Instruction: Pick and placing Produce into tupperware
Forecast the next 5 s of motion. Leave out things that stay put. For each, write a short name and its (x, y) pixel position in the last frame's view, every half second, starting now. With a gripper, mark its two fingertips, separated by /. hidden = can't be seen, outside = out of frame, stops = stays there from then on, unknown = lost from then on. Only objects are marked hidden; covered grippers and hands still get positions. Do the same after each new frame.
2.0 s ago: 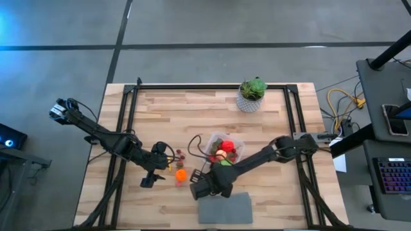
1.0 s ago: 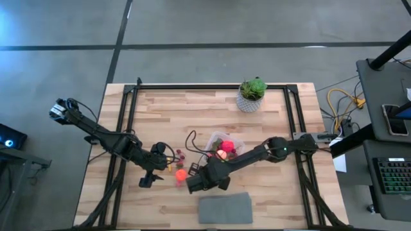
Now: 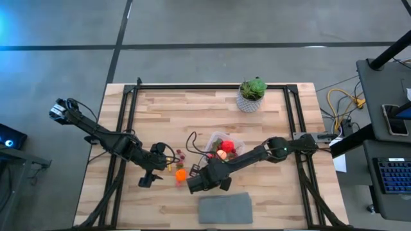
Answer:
robot's left gripper: (167, 168)/(163, 179) (167, 168)/(163, 179) (167, 168)/(163, 179) (168, 168)/(164, 179) (168, 168)/(164, 179) (168, 167)/(166, 178) (172, 163)/(170, 174) (177, 153)/(173, 164) (177, 150)/(174, 160) (184, 140)/(182, 151) (183, 139)/(182, 150)
robot's right gripper: (206, 176)/(211, 178) (207, 177)/(210, 178) (205, 181)/(208, 181) (217, 167)/(220, 167) (223, 152)/(225, 152) (216, 146)/(223, 145) (217, 139)/(227, 138) (225, 158)/(233, 153) (230, 151)/(237, 144) (231, 146)/(234, 139) (251, 132)/(252, 127)

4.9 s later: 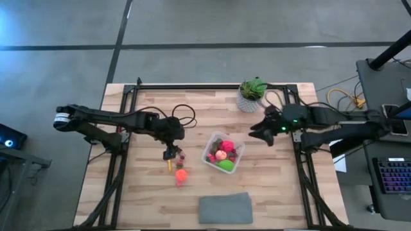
robot's left gripper: (183, 140)/(182, 150) (184, 138)/(183, 148) (184, 137)/(184, 147) (183, 136)/(183, 146) (183, 137)/(181, 147) (182, 142)/(178, 151) (181, 145)/(178, 152) (182, 147)/(179, 153) (182, 148)/(180, 154) (181, 150)/(180, 153) (190, 141)/(189, 143)
robot's right gripper: (248, 134)/(250, 129) (258, 127)/(258, 122) (256, 139)/(255, 134) (264, 142)/(260, 136) (268, 137)/(265, 131) stops

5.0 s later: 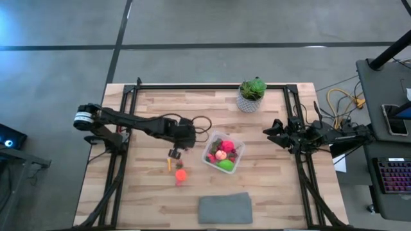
purple grape: (186, 149) (186, 149) (186, 149) (186, 149) hidden hidden hidden hidden hidden hidden (222, 160)
robot's left gripper: (190, 141)/(189, 143) (217, 143)/(217, 145) (217, 137)/(216, 146) (190, 140)/(185, 150) (190, 143)/(186, 151) (189, 144)/(186, 150) (188, 146)/(187, 148) (196, 142)/(195, 143) (224, 140)/(223, 141) (217, 122)/(216, 132) (170, 140)/(175, 148)

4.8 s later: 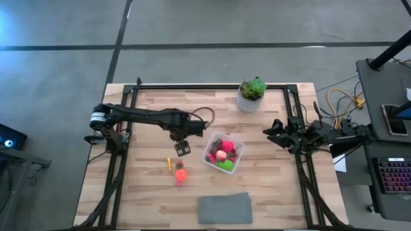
yellow baby corn: (170, 164) (170, 164) (170, 164) (170, 164) (170, 164) (170, 164) hidden hidden hidden hidden (231, 154)
robot's left gripper: (180, 135)/(183, 144) (167, 146)/(173, 153) (161, 154)/(171, 155) (165, 162)/(174, 162) (168, 164)/(175, 164) (169, 164)/(172, 164) (171, 161)/(171, 161) (216, 143)/(217, 143) (214, 147)/(220, 152) (173, 157)/(182, 159) (173, 164)/(181, 163)

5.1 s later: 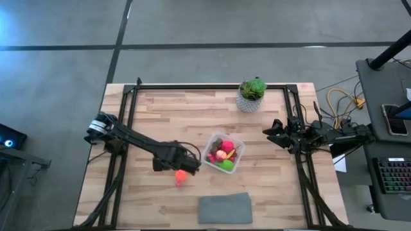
robot's left gripper: (174, 165)/(183, 164) (175, 166)/(183, 164) (176, 166)/(184, 163) (178, 167)/(186, 165) (176, 166)/(184, 164) (179, 163)/(184, 162) (216, 150)/(220, 155) (220, 140)/(224, 144) (219, 141)/(226, 145) (194, 164)/(200, 175) (177, 170)/(189, 174)

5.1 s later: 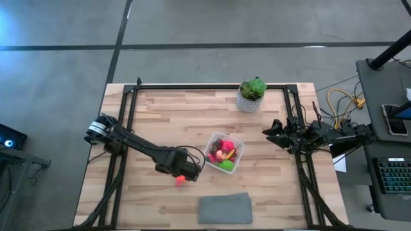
orange toy fruit: (181, 175) (181, 175) (181, 176) (181, 176) (180, 176) (193, 167) (206, 158) (213, 156) (215, 159) stops
robot's left gripper: (177, 171)/(189, 175) (175, 172)/(187, 176) (177, 176)/(188, 180) (177, 176)/(188, 180) (178, 176)/(187, 180) (199, 158)/(206, 164) (213, 142)/(219, 150) (196, 162)/(202, 175) (176, 183)/(190, 186) (170, 185)/(184, 186) (170, 184)/(182, 186)

